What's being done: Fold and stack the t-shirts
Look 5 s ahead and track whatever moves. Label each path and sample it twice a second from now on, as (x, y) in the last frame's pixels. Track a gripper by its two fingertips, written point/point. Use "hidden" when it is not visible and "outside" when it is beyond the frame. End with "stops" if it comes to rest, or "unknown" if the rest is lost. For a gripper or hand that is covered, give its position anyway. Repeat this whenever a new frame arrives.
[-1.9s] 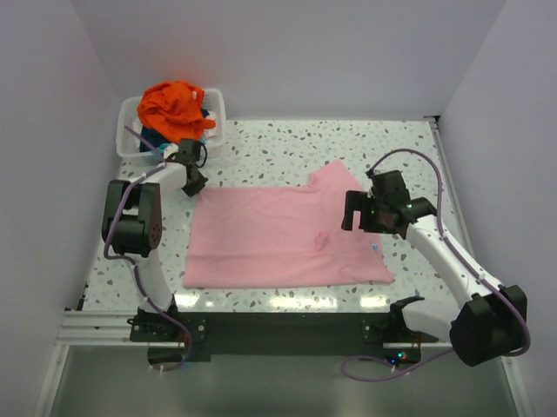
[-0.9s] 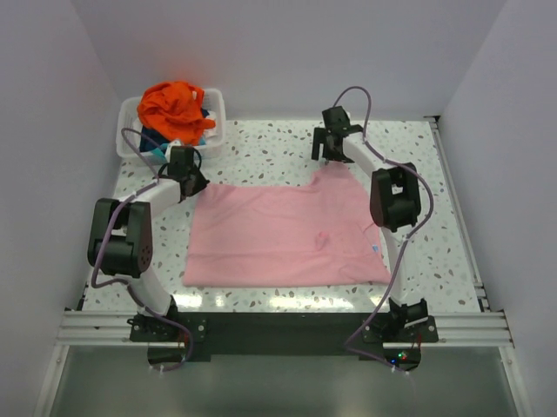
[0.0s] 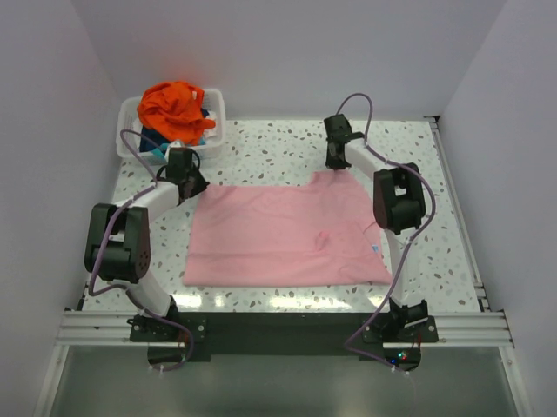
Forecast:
pink t-shirt: (286, 233) (287, 233) (288, 240) (288, 247) (288, 252) (288, 254) (288, 254) (288, 254) (288, 254) (288, 253) (285, 244)
robot's left gripper: (204, 185)/(204, 185) (201, 190)/(201, 190) (196, 203)/(196, 203) (192, 211)/(192, 211) (193, 225)/(193, 225) (176, 250)/(196, 231) (185, 231)/(205, 211) (207, 234)/(231, 219) (194, 237)/(218, 221) (205, 227)/(230, 214) (208, 238)/(234, 227)
robot's right gripper: (337, 167)/(337, 167) (346, 170)/(346, 170) (359, 190)/(359, 190) (363, 206)/(364, 206) (363, 230)/(363, 230) (348, 255)/(368, 259) (330, 239)/(356, 245) (307, 259)/(331, 263) (314, 256)/(339, 259) (331, 253)/(359, 261) (326, 229)/(352, 239)

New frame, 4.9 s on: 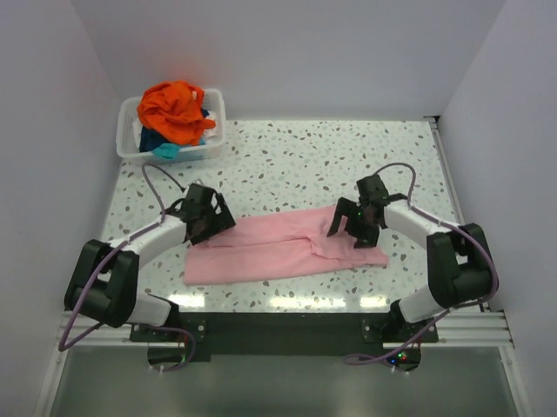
pink t-shirt: (285, 246) (279, 232) (294, 226) (295, 222) (293, 222) (297, 222) (308, 222) stops
robot's left gripper: (208, 237)/(233, 225) (224, 257)/(249, 245) (252, 292)/(279, 281) (255, 270)/(285, 260) (213, 256)/(241, 242) (216, 269)/(244, 258) (240, 286)/(266, 281) (265, 294)/(279, 293) (272, 303)/(279, 303) (277, 299)/(278, 299) (273, 300)/(273, 300)
robot's right gripper: (329, 235)/(354, 245) (312, 189)/(335, 197) (301, 155)/(322, 162) (301, 150)/(325, 152) (283, 212)/(312, 210) (288, 252)/(315, 249) (308, 246)/(335, 246) (321, 254)/(349, 254) (331, 285)/(359, 286) (327, 300)/(352, 300) (331, 305)/(335, 306)

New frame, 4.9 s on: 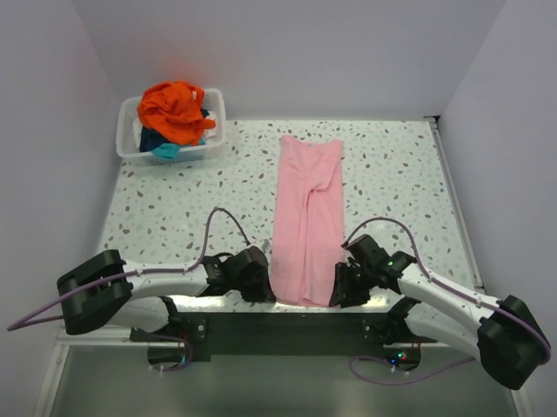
pink t-shirt: (308, 222) (306, 223) (307, 216) (309, 201) (310, 195) (309, 192) (309, 190) (309, 189) (308, 188) (303, 186) (300, 186)
robot's left gripper: (274, 299)/(274, 299) (268, 305)/(268, 305) (283, 275)/(283, 275) (291, 227)/(291, 227) (294, 196)/(294, 196) (292, 190)/(292, 190) (289, 192)/(289, 192) (282, 191)/(296, 189) (288, 184)/(311, 182) (282, 219)/(305, 217) (276, 223)/(300, 222)
robot's right gripper: (330, 305)/(339, 306) (329, 311)/(329, 311) (323, 282)/(324, 282) (330, 237)/(330, 237) (334, 209)/(334, 209) (333, 201)/(333, 202) (332, 196)/(333, 196) (329, 191)/(340, 195) (320, 189)/(344, 197) (304, 195)/(326, 204) (308, 184)/(332, 193)

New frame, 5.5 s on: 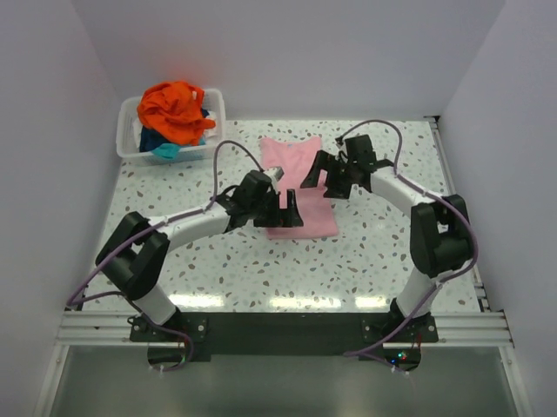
pink t-shirt: (298, 189) (297, 189) (296, 192) (295, 192) (295, 192) (295, 192) (295, 194) (294, 211) (296, 223) (297, 217) (296, 212)
robot's left gripper: (278, 223)/(302, 223) (277, 237)/(301, 237) (269, 231)/(294, 232) (252, 245)/(274, 243) (266, 243)/(270, 242) (268, 242)/(268, 242) (267, 242)/(267, 242) (257, 260)/(257, 260) (251, 255)/(251, 255) (254, 222)/(254, 222) (255, 196)/(255, 196)
robot's right gripper: (302, 186)/(323, 195) (291, 178)/(312, 187) (303, 173)/(326, 180) (322, 220)/(347, 227) (323, 227)/(346, 234) (323, 231)/(340, 237) (326, 237)/(329, 238) (329, 256)/(329, 256) (332, 264)/(332, 264) (331, 246)/(331, 246) (334, 217)/(334, 217)

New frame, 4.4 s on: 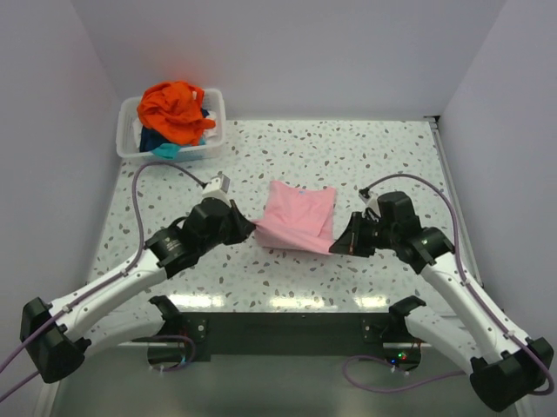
pink t-shirt: (297, 218) (296, 212) (297, 209) (298, 204) (300, 202) (301, 202) (301, 202) (301, 202) (301, 202) (300, 203) (298, 206)
robot's left gripper: (253, 225)/(253, 225) (253, 198)/(253, 198) (264, 181)/(264, 181) (272, 171)/(272, 171) (278, 172)/(278, 172) (269, 172)/(293, 170) (281, 170)/(306, 172) (274, 211)/(297, 213) (275, 203)/(298, 206) (279, 210)/(301, 211) (271, 223)/(294, 224)
robot's right gripper: (331, 249)/(331, 249) (334, 219)/(334, 219) (334, 205)/(334, 205) (335, 193)/(335, 193) (336, 191)/(336, 191) (331, 180)/(346, 197) (316, 172)/(334, 185) (310, 175)/(329, 187) (308, 169)/(327, 179) (300, 206)/(318, 218) (313, 220)/(332, 233)

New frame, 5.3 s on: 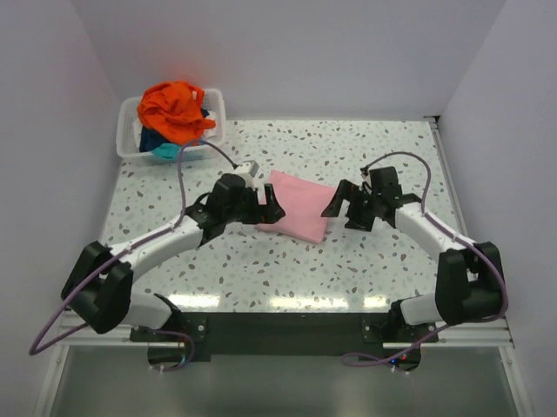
pink t-shirt: (297, 207) (295, 207) (295, 207) (295, 207) (302, 208) (322, 201) (348, 176) (376, 155) (386, 147) (381, 145) (381, 145)
robot's left gripper: (259, 213)/(284, 213) (215, 214)/(244, 208) (197, 229)/(227, 219) (197, 230)/(227, 219) (200, 232)/(229, 222) (200, 232)/(229, 222) (200, 234)/(229, 224) (203, 229)/(231, 219) (206, 225)/(235, 216) (208, 215)/(238, 206) (203, 210)/(232, 200)
robot's right gripper: (322, 215)/(344, 225) (315, 217)/(341, 225) (317, 227)/(332, 231) (320, 228)/(322, 228) (327, 223)/(328, 223) (355, 208)/(356, 208) (372, 175)/(373, 175) (411, 161)/(412, 162) (416, 158)/(420, 159) (410, 150)/(434, 161) (413, 141)/(440, 155)

